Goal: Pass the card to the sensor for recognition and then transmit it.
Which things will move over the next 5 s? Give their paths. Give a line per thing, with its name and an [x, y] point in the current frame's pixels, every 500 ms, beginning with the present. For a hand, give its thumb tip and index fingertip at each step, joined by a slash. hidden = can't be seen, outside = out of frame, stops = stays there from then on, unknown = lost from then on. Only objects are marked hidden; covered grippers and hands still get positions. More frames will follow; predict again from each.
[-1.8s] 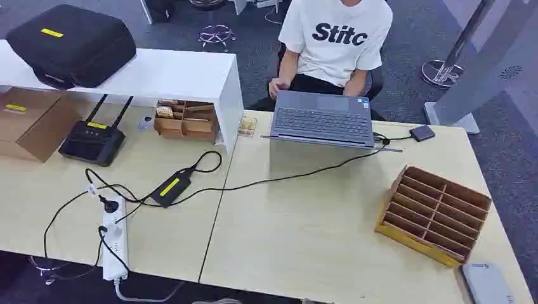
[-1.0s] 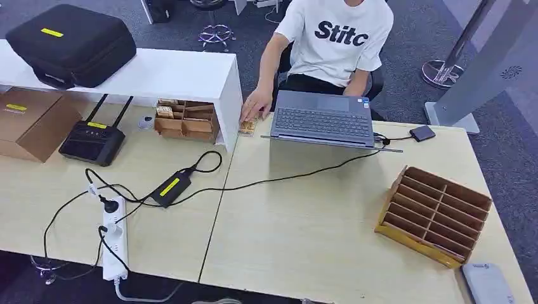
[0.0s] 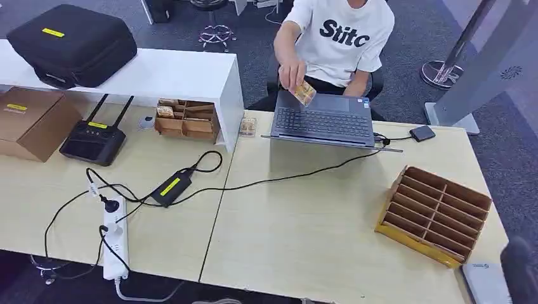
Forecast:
tan printed card: [303, 92] [321, 96] [339, 101] [356, 106] [357, 87] [361, 80] [353, 90] [426, 152] [505, 217] [504, 244] [488, 259]
robot hand: outside outside outside [351, 120]/[388, 53] [356, 95]/[363, 63] [359, 83]/[362, 71] [358, 92]/[355, 78] [432, 152]/[432, 143] [515, 226]/[520, 215] [514, 253]/[518, 240] [500, 267]/[504, 253]
human hand on the left: [300, 85]/[293, 91] [316, 86]/[312, 90] [331, 88]/[331, 88] [346, 89]/[350, 87] [347, 81]/[354, 73] [351, 85]/[356, 70] [322, 48]/[324, 40] outside outside outside outside

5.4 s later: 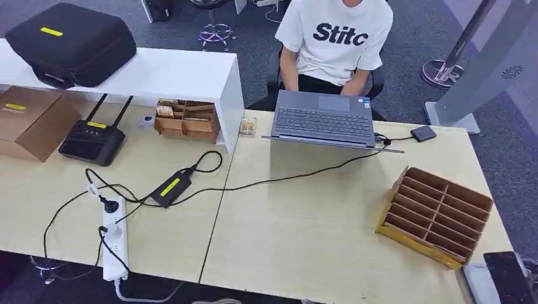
tan printed card: hidden hidden [504, 275] [498, 273] [496, 272] [495, 271] [494, 269] [524, 232] [501, 170] [429, 118] [370, 89]
wooden slotted organizer: [434, 216] [434, 216] [434, 216] [434, 216] [434, 216] [434, 216] [434, 216] [434, 216] [434, 216] [429, 213] [422, 208]
robot hand: [514, 277]/[521, 263] [507, 278]/[511, 263] [501, 277]/[502, 262] [495, 275]/[493, 260] [493, 275]/[493, 259] [493, 273]/[493, 258] [492, 272]/[493, 256] [510, 258]/[520, 248] outside [426, 120]/[425, 105] [377, 93]/[374, 71]
human hand on the left: outside outside outside outside outside outside [263, 118]/[250, 127] [288, 101]/[278, 112] [361, 80]/[352, 106] [405, 85]/[394, 121] [369, 82]/[364, 97]

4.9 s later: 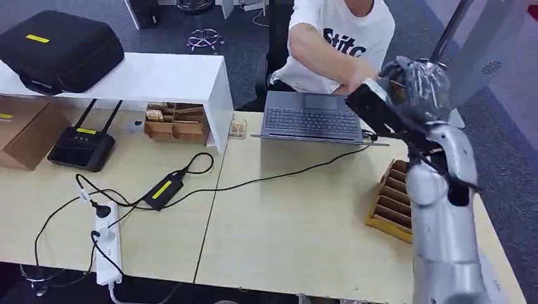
tan printed card: [388, 88] [299, 93] [256, 112] [256, 124] [257, 123] [253, 120] [271, 121] [361, 138] [432, 155] [423, 167] [455, 180]
brown printed card: [238, 129] [244, 128] [246, 127] [247, 126] [247, 125] [247, 124] [267, 126] [357, 147] [428, 165] [421, 174] [421, 180]
wooden slotted organizer: [420, 207] [428, 211] [431, 213] stops
robot hand: [388, 92]/[382, 73] [337, 94]/[344, 61] [320, 94]/[332, 51] [356, 119]/[381, 63] [403, 159]/[446, 100] [444, 199]/[500, 145] [448, 241]/[501, 187] [422, 255]/[462, 198] [400, 264]/[429, 207] [397, 258]/[422, 205] [407, 256]/[430, 204]
human hand on the left: [386, 81]/[381, 97] [302, 87]/[295, 101] [264, 107]/[253, 117] [265, 120]/[251, 128] [265, 120]/[253, 128] [261, 119]/[252, 124] [278, 122]/[269, 125] [362, 137]/[360, 144] [428, 152]/[430, 162] [424, 165]/[413, 176] [455, 176]/[453, 187]

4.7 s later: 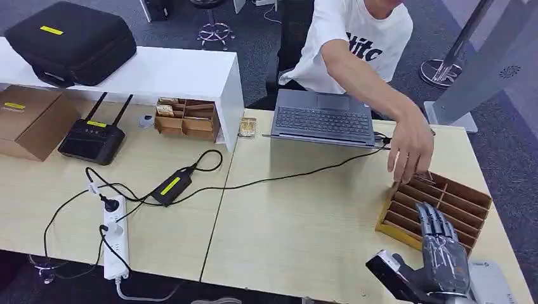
tan printed card: [419, 172] [479, 185] [476, 191] [472, 197] [470, 205] [468, 211] [467, 213] hidden hidden [468, 212] [468, 212]
brown printed card: [418, 177] [423, 181] [423, 181] [423, 181] [422, 184] [419, 190] [417, 194] [417, 194] hidden hidden hidden
yellow printed card: hidden hidden hidden hidden [445, 244] [443, 246] [448, 227] [445, 197] [403, 118] [380, 96] [327, 85]
wooden slotted organizer: [434, 215] [434, 215] [434, 215] [434, 215] [433, 219] [431, 226] stops
robot hand: [396, 256]/[419, 204] [414, 255]/[437, 204] [424, 259]/[447, 211] [433, 263]/[457, 218] [443, 255]/[454, 230] [449, 249]/[451, 236] [459, 227]/[459, 213] [463, 190]/[461, 178] [413, 115]/[414, 98] [389, 96]/[386, 79] [372, 116]/[384, 66]
human hand on the left: [422, 170]/[407, 182] [477, 179]/[484, 190] [475, 183]/[483, 193] [472, 188]/[481, 196] [467, 160]/[476, 168] [415, 113]/[423, 120] [372, 97]/[380, 105] [361, 115]/[368, 123] [386, 106]/[395, 128] [377, 94]/[386, 123] [325, 85]/[321, 112]

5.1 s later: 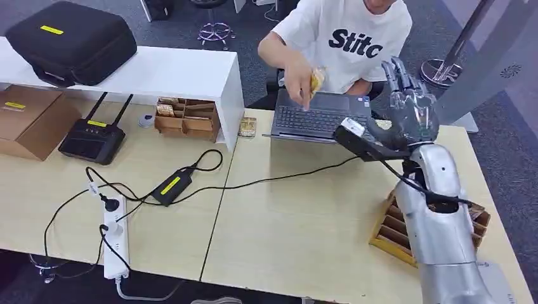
tan printed card: [467, 212] [467, 212] [467, 212] [467, 212] [467, 212] [467, 212] [467, 211] [460, 188] [457, 182] [456, 182] [455, 189]
brown printed card: hidden hidden hidden [418, 195] [418, 195] [418, 195] [418, 195] [416, 176] [414, 170] [413, 169] [412, 174]
yellow printed card: [315, 82] [289, 99] [263, 115] [247, 126] stops
wooden slotted organizer: [430, 230] [430, 230] [430, 230] [430, 230] [430, 230] [430, 230] [430, 230] [428, 209] [427, 203] [426, 201] [425, 206]
human hand on the left: [313, 84]/[306, 109] [291, 99]/[283, 116] [270, 114]/[260, 123] [258, 126]/[247, 130] [259, 131]/[248, 139] [376, 108]/[378, 121] [433, 174]/[440, 180] [433, 173]/[439, 177] [443, 174]/[452, 181] [458, 181]/[471, 193] [445, 179]/[455, 190]

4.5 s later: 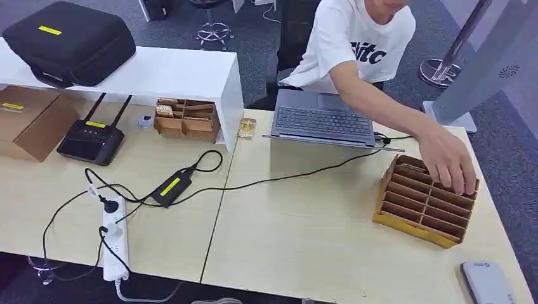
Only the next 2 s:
tan printed card: [456, 182] [455, 189] [455, 195] [455, 200] [457, 202]
brown printed card: [413, 169] [412, 174] [411, 180] [411, 184] [413, 184]
wooden slotted organizer: [426, 201] [425, 206] [424, 211] [424, 215] [425, 217]
human hand on the left: [458, 181]/[471, 193] [445, 179]/[455, 190] [432, 176]/[440, 187] [398, 160]/[400, 170] [277, 90]/[267, 102]

